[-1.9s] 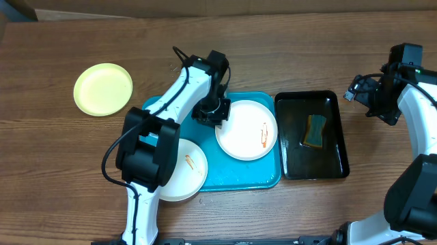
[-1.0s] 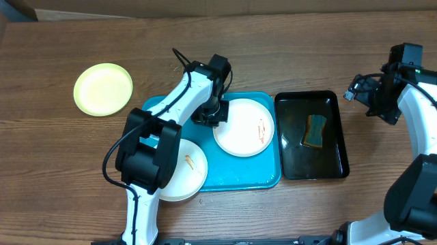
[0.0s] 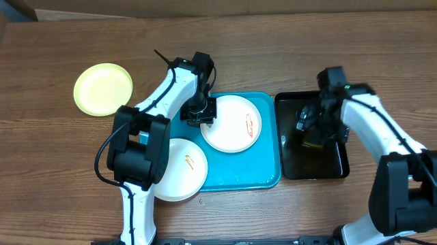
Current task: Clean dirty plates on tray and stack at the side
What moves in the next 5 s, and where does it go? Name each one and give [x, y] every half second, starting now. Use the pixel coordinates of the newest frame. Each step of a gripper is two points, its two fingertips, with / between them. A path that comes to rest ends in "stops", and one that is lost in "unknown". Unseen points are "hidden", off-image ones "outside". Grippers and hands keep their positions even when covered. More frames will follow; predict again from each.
green and yellow sponge: [315, 132] [315, 144] [316, 142] [315, 142] [315, 142] [315, 141] [313, 141] [311, 140] stops
robot's right gripper: [303, 129]/[331, 138] [308, 150]/[323, 154] [305, 133]/[331, 140] [301, 133]/[329, 141] [307, 125]/[322, 130] [306, 130]/[328, 136] [305, 134]/[324, 140] [306, 140]/[318, 144] [309, 141]/[309, 141] stops

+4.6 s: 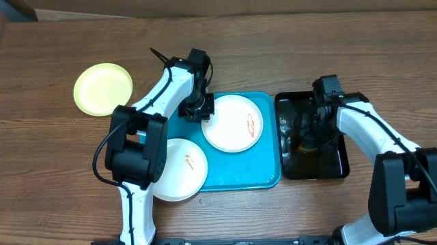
green and yellow sponge: [309, 139] [309, 139] [309, 139] [309, 139] [309, 139] [310, 139] [312, 139] [312, 137] [313, 135] [314, 132] [311, 128]
robot's right gripper: [308, 138]/[308, 138] [308, 139]/[308, 139] [308, 139]/[308, 139] [308, 139]/[308, 139] [308, 139]/[309, 139] [309, 140]/[309, 140] [312, 134]/[312, 134] [314, 133]/[314, 133] [314, 133]/[314, 133] [314, 134]/[314, 134] [312, 124]/[312, 124]

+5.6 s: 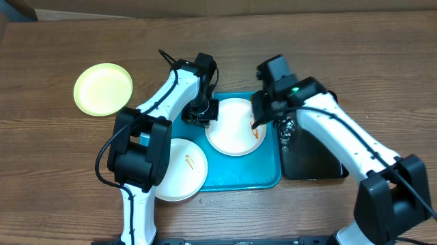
pinkish-white plate: [236, 127] [236, 127] [236, 127] [236, 127] [236, 127] [236, 127] [236, 127] [236, 127] [236, 127] [236, 127] [237, 117]
green and yellow sponge: [259, 111] [258, 120] [253, 129] [244, 132] [284, 128] [316, 126] [315, 129] [314, 131] [313, 130] [312, 125] [312, 123]
robot's right gripper: [263, 111]/[263, 111] [260, 123]/[260, 123] [257, 127]/[257, 127] [231, 131]/[231, 131] [296, 112]/[296, 112] [314, 124]/[320, 125] [308, 130]/[327, 133] [305, 133]/[326, 136] [308, 127]/[320, 129] [304, 119]/[323, 122] [322, 82]/[353, 91]

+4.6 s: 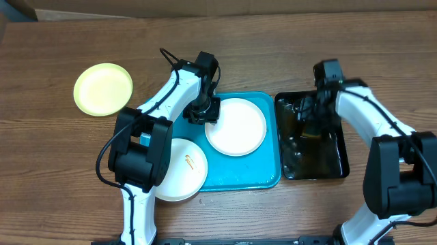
pinkish-white plate: [236, 127] [238, 115] [240, 103] [242, 91] [292, 110] [311, 99] [316, 104] [264, 85] [157, 75] [98, 77] [98, 84]
robot's left gripper: [202, 123]/[214, 123] [210, 123]/[210, 123] [204, 97]/[204, 97] [214, 83]/[215, 83] [262, 93]/[262, 93] [291, 90]/[291, 90] [294, 96]/[294, 96] [250, 87]/[250, 87] [116, 79]/[116, 79] [65, 107]/[65, 106] [76, 104]/[77, 104]
robot's right gripper: [304, 115]/[325, 119] [335, 84]/[367, 96] [379, 92]/[409, 112] stops

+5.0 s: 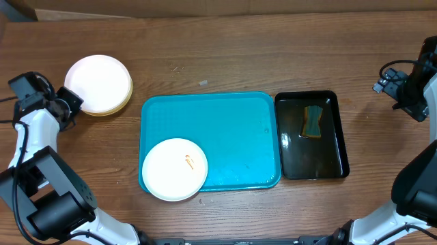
white plate with orange smear: [175, 169] [175, 169] [175, 169] [175, 169] [175, 169] [176, 169] [177, 163] [184, 148] stops
robot's left gripper: [76, 104]/[77, 104] [76, 111]/[89, 94] [112, 135]/[122, 123] [124, 162]/[138, 150] [133, 177]/[146, 166] [140, 186]/[151, 177] [149, 182]/[149, 182] [157, 164]/[159, 163] [170, 156]/[180, 152] [160, 172]/[168, 168] [161, 171]/[167, 169]

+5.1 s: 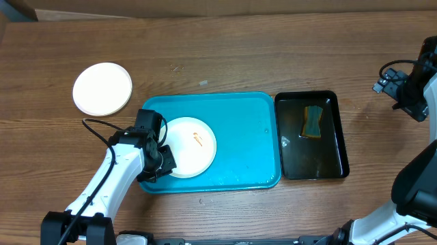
white plate with orange smear: [185, 147] [197, 152] [208, 147] [221, 139] [229, 129] [229, 129] [229, 129] [229, 128] [229, 127] stops
robot's left gripper: [160, 173]/[166, 171] [164, 170]/[166, 169] [180, 156]/[180, 156] [191, 141]/[191, 141] [193, 121]/[205, 118] [192, 126]/[201, 124] [196, 128]/[200, 128] [201, 130]/[201, 130] stops
robot's right gripper: [379, 92]/[409, 112] [379, 92]/[409, 112] [379, 92]/[409, 112] [379, 92]/[409, 112] [379, 92]/[409, 112] [379, 92]/[409, 112] [381, 87]/[411, 107] [342, 83]/[366, 101] [306, 112]/[335, 119] [304, 129]/[324, 134] [313, 146]/[315, 146]

